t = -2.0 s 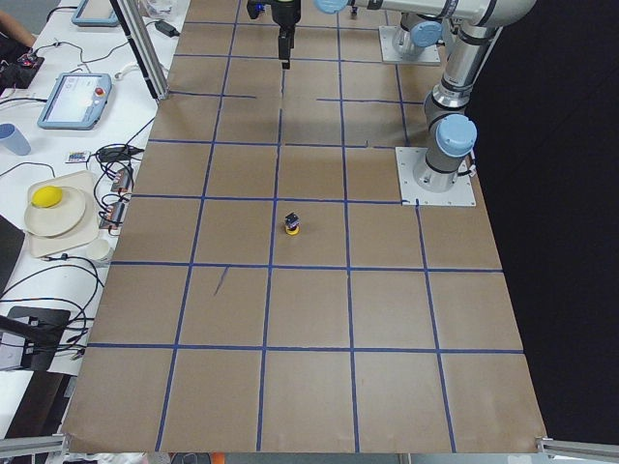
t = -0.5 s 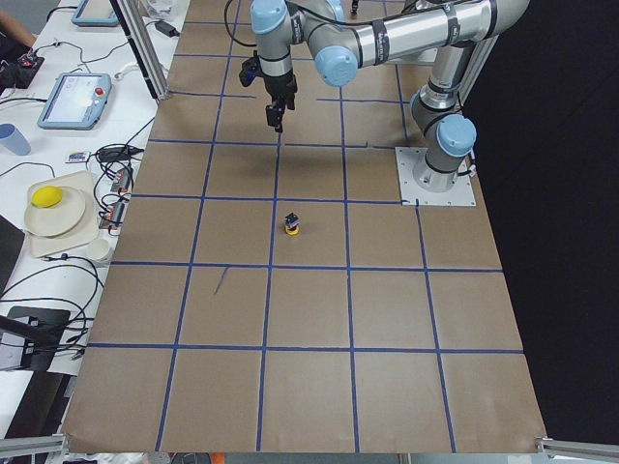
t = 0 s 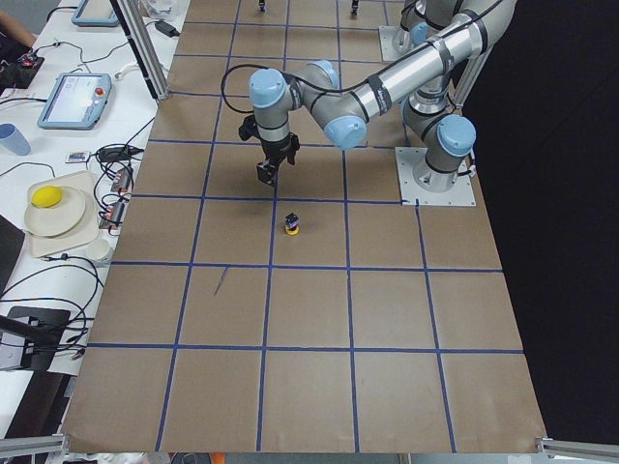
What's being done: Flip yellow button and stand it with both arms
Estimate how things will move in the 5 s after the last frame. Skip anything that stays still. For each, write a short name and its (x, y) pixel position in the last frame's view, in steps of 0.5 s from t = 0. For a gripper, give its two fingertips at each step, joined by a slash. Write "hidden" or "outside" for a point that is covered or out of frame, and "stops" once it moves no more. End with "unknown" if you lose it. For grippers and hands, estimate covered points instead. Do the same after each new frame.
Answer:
yellow and black push button: (291, 224) (291, 224) (291, 224) (291, 224) (290, 212) (288, 186) (286, 160) hidden hidden hidden hidden
robot's left gripper: (274, 184)/(291, 164) (271, 214)/(294, 199) (278, 225)/(300, 209) (280, 229)/(301, 212) (286, 227)/(296, 219) (285, 215)/(293, 208) (282, 153)/(290, 144) (288, 75)/(295, 65) (293, 20)/(297, 7) outside outside

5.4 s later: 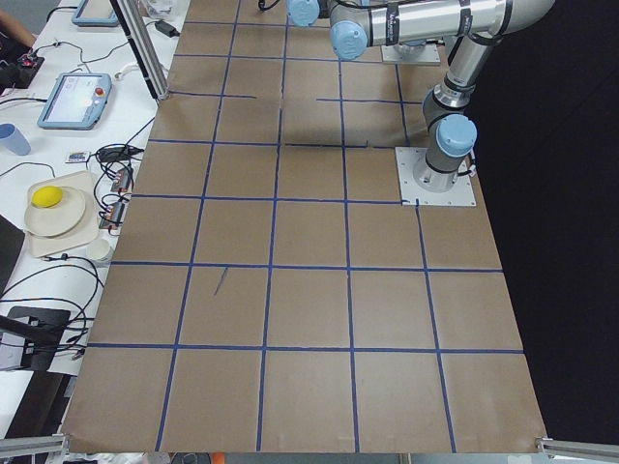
robot's left gripper: outside outside outside outside outside outside (298, 7)/outside (293, 37)/(296, 6) (286, 69)/(290, 45) (288, 79)/(294, 61) (286, 77)/(292, 58)

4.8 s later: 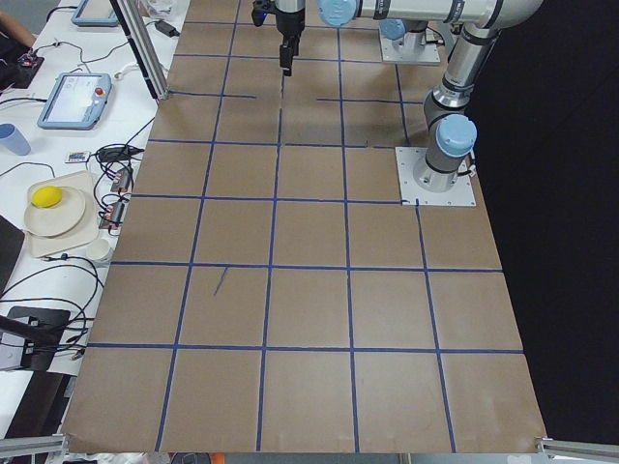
robot's right gripper: outside outside outside (313, 1)/(306, 2) outside outside outside outside outside outside outside

